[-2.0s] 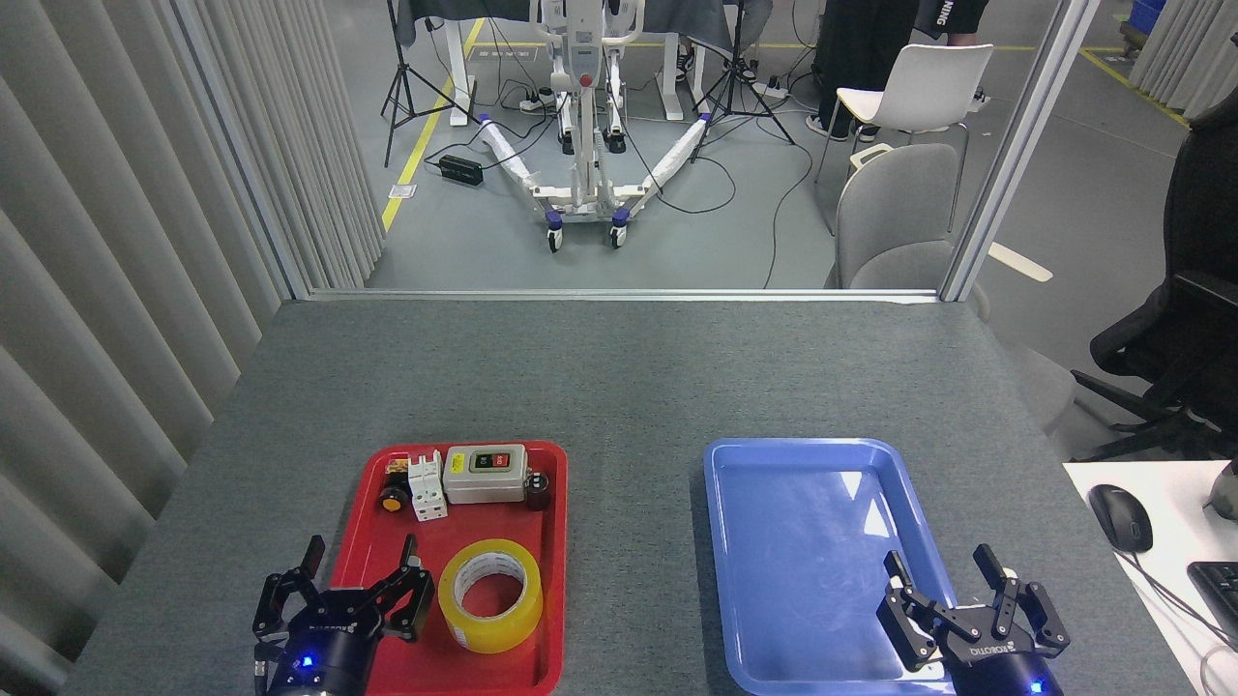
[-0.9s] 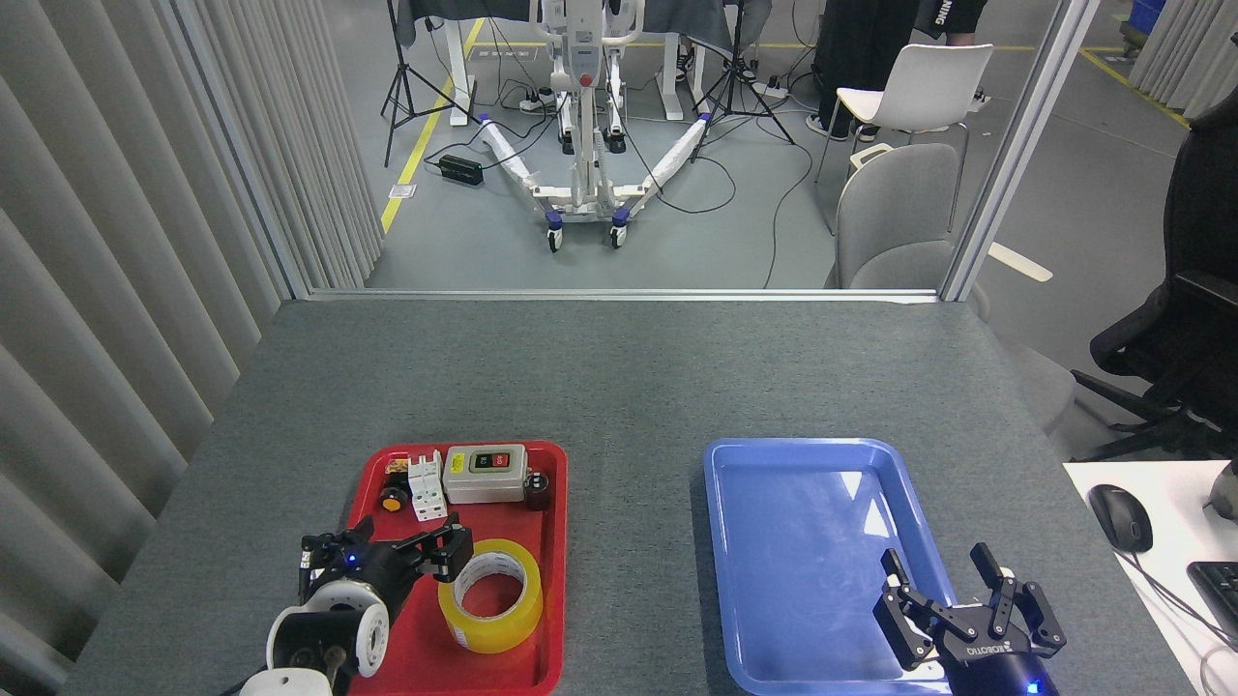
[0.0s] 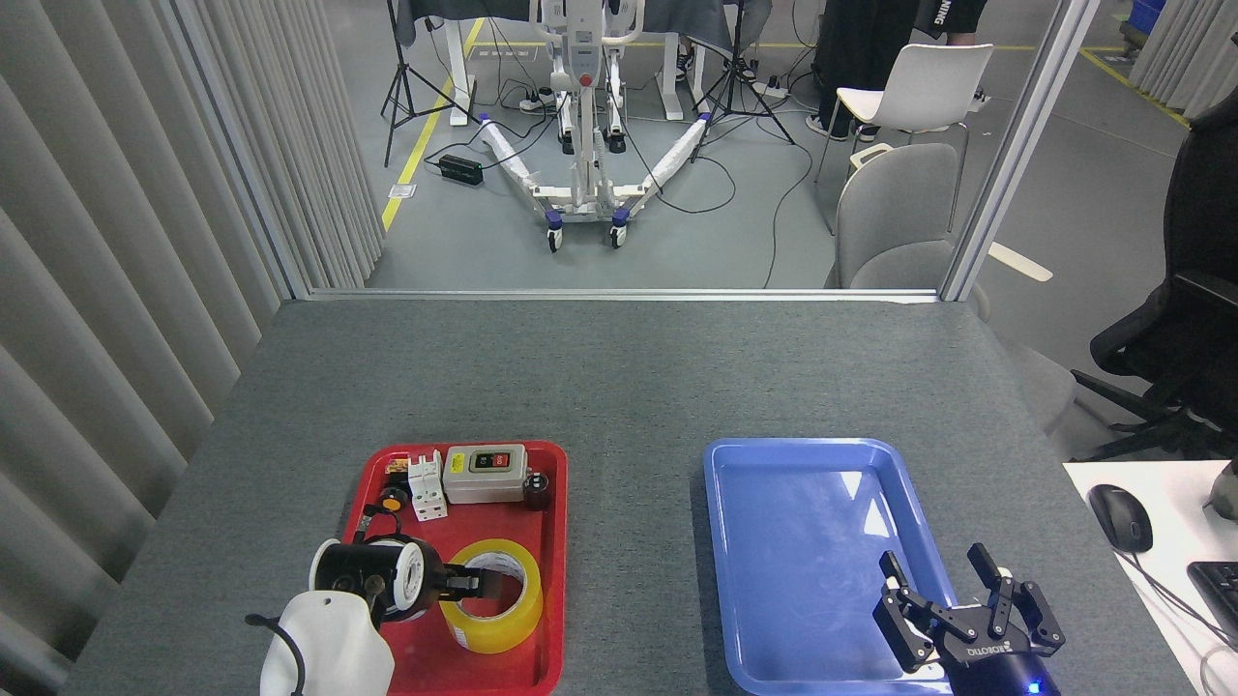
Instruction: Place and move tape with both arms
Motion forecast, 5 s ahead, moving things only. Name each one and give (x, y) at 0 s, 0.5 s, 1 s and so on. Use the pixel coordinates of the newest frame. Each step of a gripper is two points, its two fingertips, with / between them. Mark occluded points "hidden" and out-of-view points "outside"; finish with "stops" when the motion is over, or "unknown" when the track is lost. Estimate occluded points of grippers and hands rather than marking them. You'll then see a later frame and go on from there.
yellow tape roll: (491, 595) (491, 595) (491, 595) (491, 595) (483, 590) (483, 573) (531, 540) (631, 555) (678, 588) (688, 618) (687, 627)
robot's left gripper: (406, 574)/(482, 578) (418, 594)/(493, 597) (426, 580)/(485, 583) (427, 578)/(466, 581) (425, 574)/(459, 577) (439, 565)/(444, 565) (500, 528)/(500, 528) (623, 557)/(623, 557) (684, 606)/(684, 606) (690, 636)/(690, 636) (690, 641)/(690, 641)
robot's right gripper: (966, 547)/(885, 557) (961, 532)/(881, 548) (975, 512)/(898, 539) (1002, 523)/(916, 532) (998, 537)/(905, 541) (990, 510)/(897, 513) (980, 509)/(888, 514) (959, 506)/(871, 518) (893, 536)/(854, 594) (790, 549)/(766, 613) (733, 560)/(716, 629)

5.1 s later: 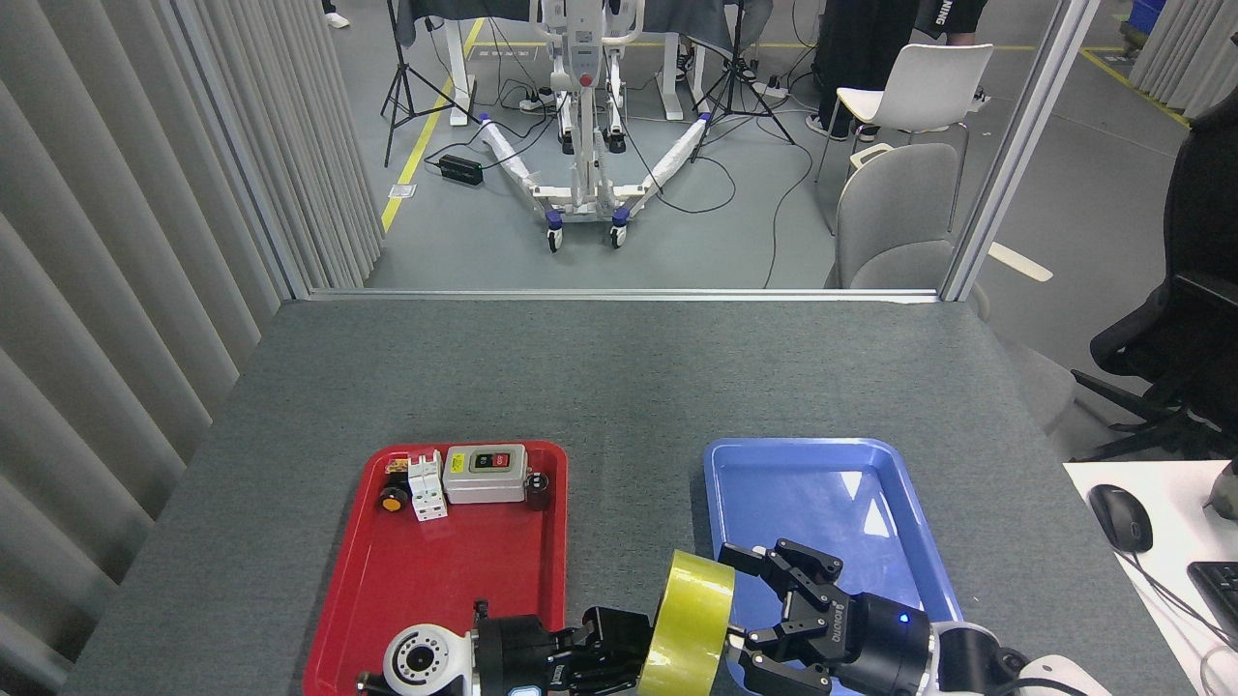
yellow tape roll: (687, 628) (683, 628) (679, 628) (673, 633) (672, 630) (709, 571) (800, 517) (877, 501) (860, 511) (852, 528) (828, 533)
robot's left gripper: (689, 641)/(689, 641) (684, 641)/(684, 641) (677, 645)/(685, 632) (631, 637)/(651, 596) (612, 633)/(632, 589) (466, 516)/(505, 476) (436, 482)/(494, 452) (440, 512)/(521, 511) (438, 491)/(520, 492) (436, 471)/(518, 473) (433, 463)/(514, 465)
robot's right gripper: (716, 558)/(698, 621) (681, 570)/(673, 594) (677, 574)/(671, 595) (672, 582)/(665, 603) (670, 578)/(664, 600) (713, 525)/(705, 542) (849, 503)/(832, 506) (913, 498)/(889, 497) (905, 514)/(883, 509) (894, 537)/(871, 533) (880, 544)/(846, 538)

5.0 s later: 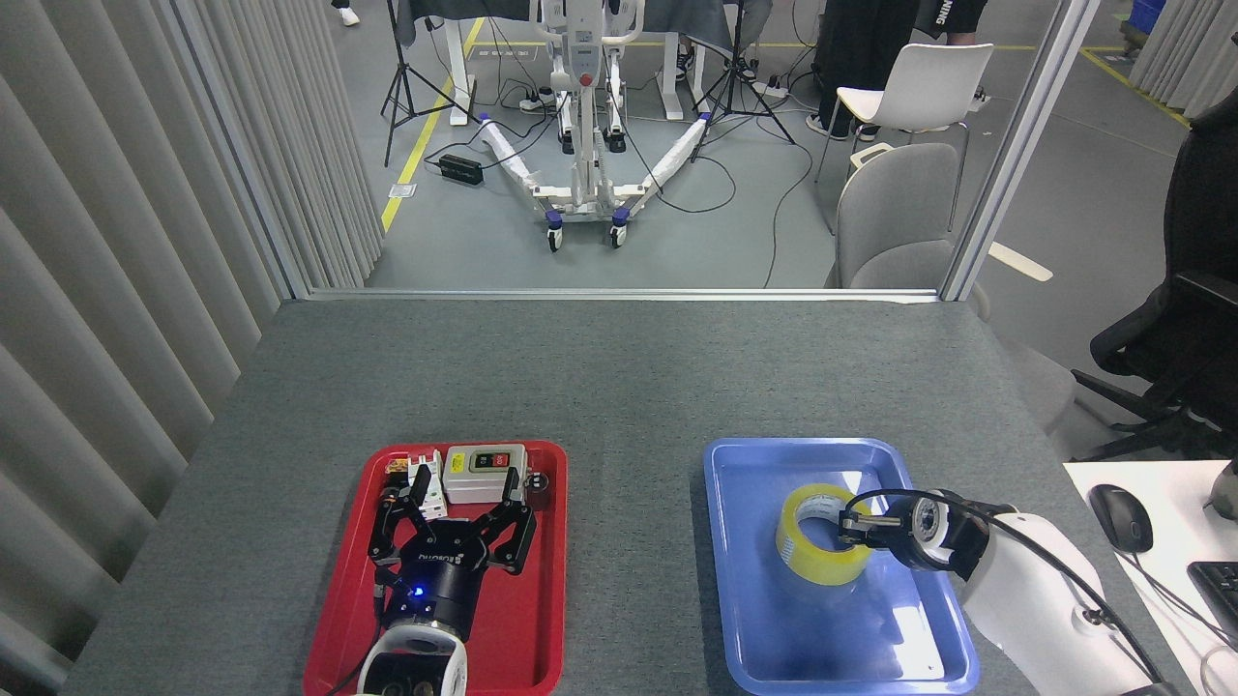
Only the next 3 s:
robot's left gripper: (433, 463)/(513, 465) (425, 464)/(506, 466) (422, 466)/(503, 468) (411, 468)/(493, 470) (404, 456)/(486, 457) (379, 456)/(462, 460) (377, 453)/(460, 456)
robot's right gripper: (879, 543)/(845, 538) (877, 538)/(842, 532) (911, 502)/(842, 499) (959, 464)/(881, 467) (977, 510)/(892, 516) (992, 503)/(907, 504) (994, 489)/(909, 490)

